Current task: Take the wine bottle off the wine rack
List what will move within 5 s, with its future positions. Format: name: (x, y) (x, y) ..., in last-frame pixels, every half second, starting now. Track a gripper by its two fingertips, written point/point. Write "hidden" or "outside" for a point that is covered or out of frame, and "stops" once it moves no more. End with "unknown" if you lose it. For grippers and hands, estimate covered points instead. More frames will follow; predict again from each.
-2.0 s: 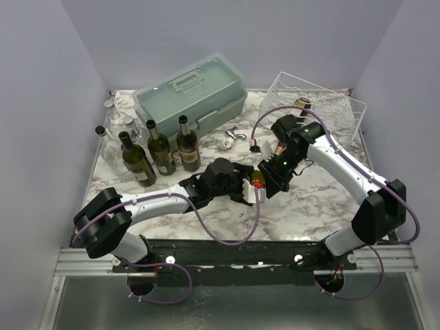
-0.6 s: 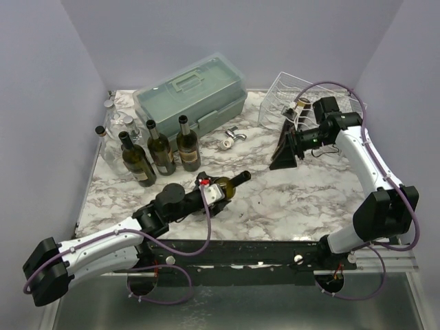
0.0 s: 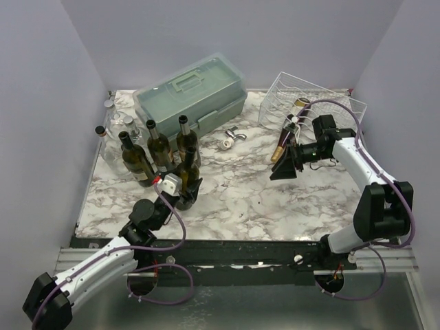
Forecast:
dark green wine bottle: (187, 181) (175, 173) (174, 173) (173, 172) (173, 171) (173, 171) (173, 171) (175, 172) (178, 175) stops
robot's left gripper: (183, 167)/(201, 177) (165, 160)/(185, 163) (160, 157)/(180, 157) (162, 159)/(181, 158) (162, 159)/(181, 158) (162, 158)/(181, 157) (164, 159)/(183, 159) (163, 158)/(185, 158) (162, 155)/(186, 155) (160, 159)/(181, 160) (163, 166)/(183, 167)

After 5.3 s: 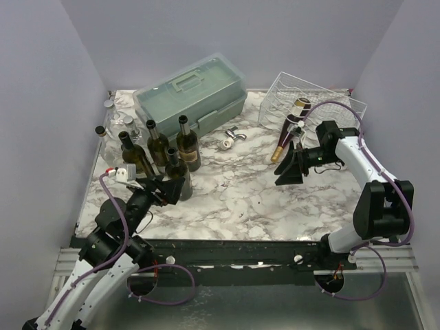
gold-capped red wine bottle: (291, 126) (291, 126) (291, 126) (291, 126) (291, 126) (291, 126) (291, 126) (291, 126) (289, 130) (287, 134) (284, 141)
robot's left gripper: (163, 175)/(183, 177) (180, 183)/(199, 191) (213, 184)/(232, 199) (226, 179)/(244, 193) (229, 180)/(247, 194) (229, 183)/(247, 196) (227, 184)/(246, 197) stops
robot's right gripper: (276, 181)/(275, 173) (275, 181)/(276, 171) (273, 175)/(282, 167) (279, 153)/(297, 154) (278, 152)/(294, 158) (272, 148)/(285, 154) (275, 147)/(284, 153) (276, 148)/(279, 151) (271, 152)/(275, 156) (271, 156)/(275, 160) (268, 164)/(272, 168)

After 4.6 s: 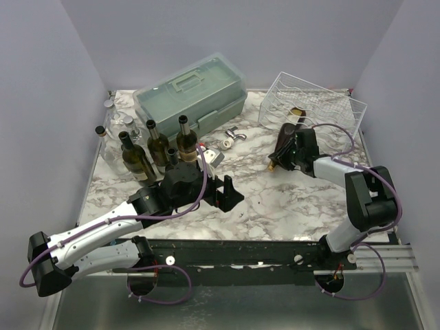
gold-capped red wine bottle: (287, 135) (284, 142) (284, 145) (284, 147) (283, 150) (282, 153) (280, 156) (280, 158) (278, 156) (276, 154) (276, 159)
robot's left gripper: (225, 183)/(244, 196) (225, 183)/(243, 196) (225, 183)/(243, 196) (226, 183)/(244, 197) (226, 184)/(245, 197) (226, 185)/(244, 198) (227, 185)/(245, 199) (237, 196)/(251, 217) (241, 194)/(253, 219) (242, 193)/(252, 220) (244, 191)/(252, 219)
robot's right gripper: (270, 157)/(274, 161) (268, 164)/(272, 168) (268, 167)/(272, 171) (269, 169)/(273, 173) (269, 173)/(273, 177) (269, 175)/(273, 180) (269, 178)/(273, 182) (271, 183)/(276, 187) (275, 181)/(281, 184) (281, 178)/(287, 179) (290, 175)/(296, 173)

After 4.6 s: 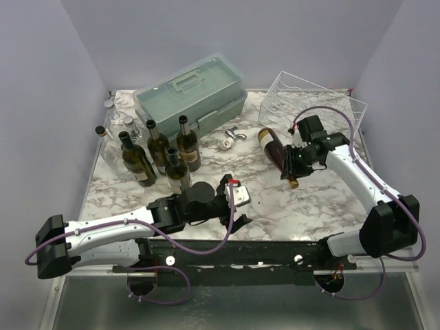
gold-capped red wine bottle: (276, 153) (276, 160) (277, 166) (276, 171) (276, 174) (275, 177) (267, 180) (260, 182) (256, 185) stops
robot's left gripper: (243, 193)/(252, 220) (245, 191)/(253, 219) (258, 184)/(264, 211) (276, 170)/(282, 194) (281, 164)/(287, 187) (282, 167)/(287, 184) (277, 171)/(283, 189) (267, 171)/(275, 188) (263, 171)/(273, 186) stops
robot's right gripper: (283, 178)/(289, 178) (291, 175)/(297, 173) (300, 183)/(305, 178) (301, 190)/(305, 186) (300, 190)/(304, 185) (299, 189)/(303, 184) (283, 180)/(292, 167) (281, 166)/(289, 148) (276, 183)/(274, 154) (268, 174)/(265, 157) (265, 170)/(263, 163)

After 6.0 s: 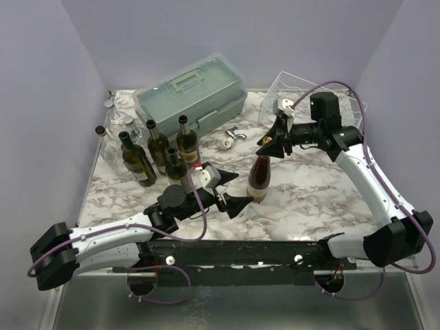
gold-capped red wine bottle: (260, 174) (242, 167) (224, 159) (219, 157) stops
robot's left gripper: (239, 175)/(253, 196) (213, 180)/(229, 202) (199, 186)/(215, 207) (197, 188)/(213, 208) (197, 188)/(213, 208) (198, 189)/(214, 209) (198, 190)/(214, 210) (207, 190)/(222, 211) (228, 188)/(243, 207) (243, 179)/(260, 195) (241, 172)/(261, 185)
robot's right gripper: (256, 151)/(256, 145) (223, 142)/(224, 135) (206, 134)/(207, 128) (206, 131)/(208, 125) (204, 127)/(206, 121) (204, 132)/(205, 125) (207, 136)/(210, 117) (226, 136)/(231, 109) (285, 142)/(305, 127) (302, 157)/(326, 152) (304, 155)/(328, 152)

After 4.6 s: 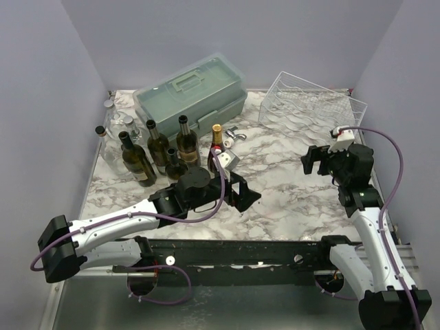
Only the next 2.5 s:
robot's left gripper: (243, 178)/(261, 194) (242, 173)/(261, 185) (243, 175)/(263, 187) stops
robot's right gripper: (303, 157)/(327, 153) (304, 154)/(329, 152) (307, 151)/(332, 152) (308, 150)/(333, 152) stops

